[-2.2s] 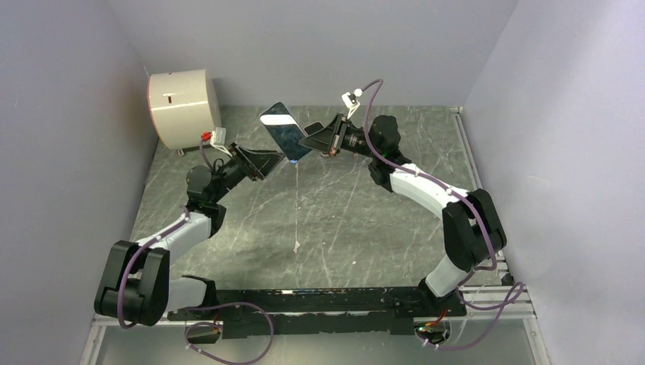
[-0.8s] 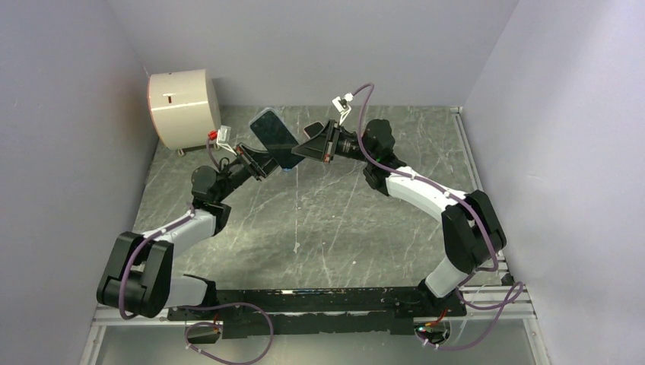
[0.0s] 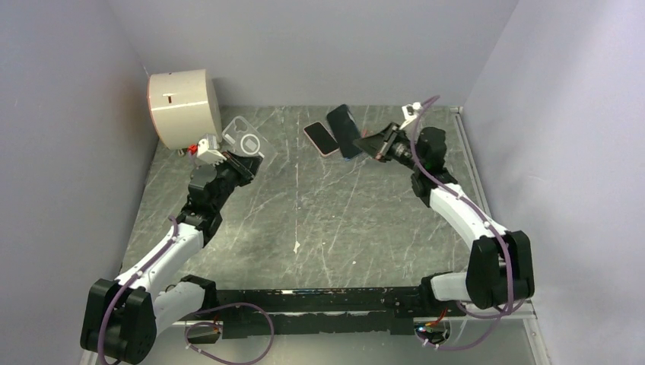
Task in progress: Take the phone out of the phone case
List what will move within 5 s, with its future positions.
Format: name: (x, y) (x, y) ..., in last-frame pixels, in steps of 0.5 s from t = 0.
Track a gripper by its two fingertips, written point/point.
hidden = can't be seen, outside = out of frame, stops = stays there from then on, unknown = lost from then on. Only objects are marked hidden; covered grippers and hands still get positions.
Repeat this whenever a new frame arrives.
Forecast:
dark blue phone: (345, 131) (375, 142) (405, 153) (422, 159) (416, 156) (415, 154) hidden hidden (415, 154) stops
clear phone case with white ring: (247, 141) (246, 141) (245, 140) (244, 141) (244, 142) (243, 142) (256, 138) (275, 136) (286, 141) (293, 145) (301, 149)
robot's left gripper: (258, 158)/(260, 157) (255, 157)/(257, 156) (254, 156)/(256, 156) (253, 157)/(255, 156) (253, 158)/(254, 157) (252, 158)/(254, 157) (257, 155)/(259, 154) (280, 153)/(282, 152) (293, 161)/(294, 161) (296, 163)/(297, 164) (297, 166)/(298, 167)
robot's right gripper: (355, 141)/(357, 141) (411, 156)/(412, 158) (425, 170)/(425, 172) (416, 159)/(416, 164) (405, 153)/(406, 163) (398, 150)/(402, 164) (385, 159)/(394, 173) (353, 154)/(365, 155) (322, 156)/(331, 147) (305, 144)/(315, 137) (304, 150)/(305, 149)

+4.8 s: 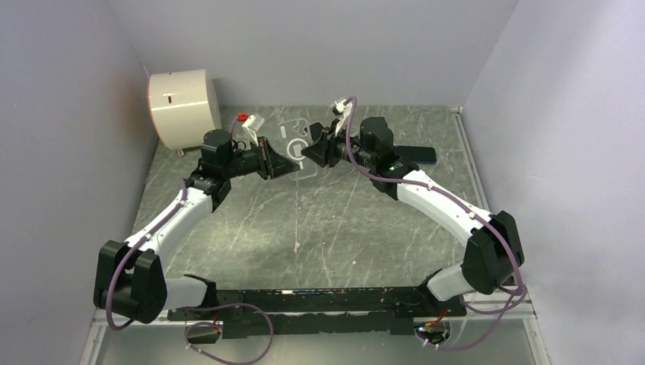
clear phone case with white ring: (297, 148) (325, 149) (362, 148) (407, 164) (424, 175) (421, 174) (420, 172) (420, 172) (420, 172) hidden (420, 172)
robot's left gripper: (298, 166)/(299, 166) (290, 162)/(299, 165) (264, 151)/(284, 153) (235, 153)/(261, 148) stops
robot's right gripper: (303, 150)/(307, 146) (314, 149)/(315, 148) (365, 148)/(366, 149) (417, 170)/(418, 172) (424, 183)/(424, 185) (423, 170)/(423, 181) (420, 158)/(421, 179) (417, 164)/(423, 188) (404, 158)/(425, 174) (359, 147)/(384, 149) (360, 147)/(385, 150)

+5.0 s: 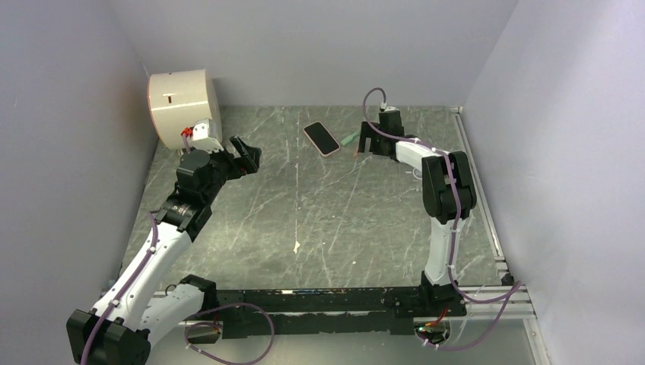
phone in pink case: (321, 139) (321, 139) (321, 139) (321, 139) (321, 139) (320, 140) (321, 148) (325, 163) (324, 184) (316, 191) (313, 194)
robot's left gripper: (232, 154)/(259, 149) (233, 154)/(259, 149) (233, 154)/(259, 149) (233, 154)/(259, 149) (233, 154)/(259, 149) (233, 155)/(259, 150) (233, 155)/(259, 150) (246, 161)/(269, 153) (270, 185)/(288, 173) (292, 197)/(306, 185) (300, 191)/(310, 184)
robot's right gripper: (362, 148)/(386, 151) (372, 150)/(396, 155) (373, 151)/(397, 157) (343, 145)/(367, 143) (322, 140)/(344, 134) (314, 153)/(335, 144) (316, 154)/(333, 147) (321, 178)/(340, 173) (318, 197)/(335, 198) (310, 204)/(326, 205) (307, 207)/(323, 206)

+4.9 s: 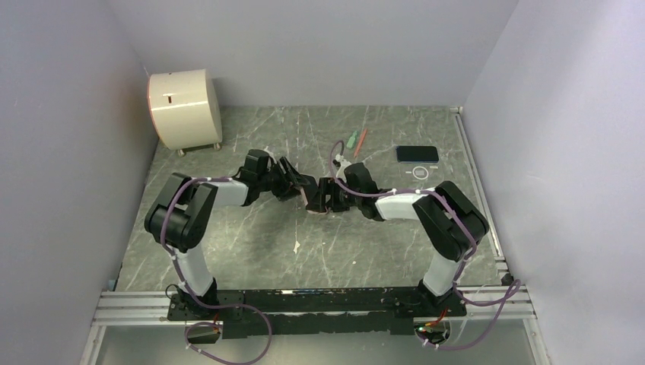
phone in pink case: (313, 194) (309, 191) (295, 177) (281, 155) (269, 148) (272, 150) (273, 149) (271, 149) (274, 151) (278, 152) (272, 155)
robot's left gripper: (299, 192)/(309, 183) (306, 187)/(307, 186) (288, 170)/(289, 169) (272, 149)/(273, 148) (258, 145)/(259, 144) (261, 148)/(261, 147) stops
robot's right gripper: (308, 207)/(324, 206) (306, 208)/(323, 206) (306, 189)/(326, 179) (315, 179)/(334, 167) (299, 174)/(314, 163) (287, 171)/(295, 162) (284, 173)/(288, 167) (284, 173)/(286, 170) (284, 178)/(286, 172) (289, 181)/(291, 174) (301, 198)/(306, 177)

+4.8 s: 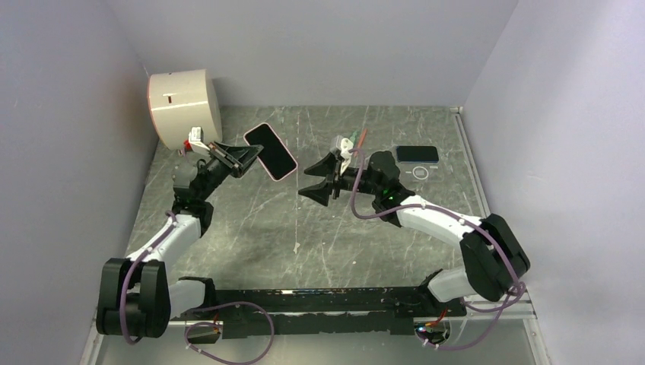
phone in pink case: (270, 152) (275, 161) stops
robot's left gripper: (262, 147)/(262, 146) (268, 154)/(268, 153) (270, 157)/(270, 157) (270, 157)/(271, 157) stops
robot's right gripper: (299, 191)/(304, 172) (299, 201)/(302, 177) (297, 199)/(297, 182) (293, 193)/(293, 183) (293, 192)/(292, 185) (295, 192)/(293, 185) (293, 183)/(293, 181) (303, 201)/(302, 184) (297, 196)/(295, 179) (294, 194)/(293, 186) (295, 191)/(295, 190)

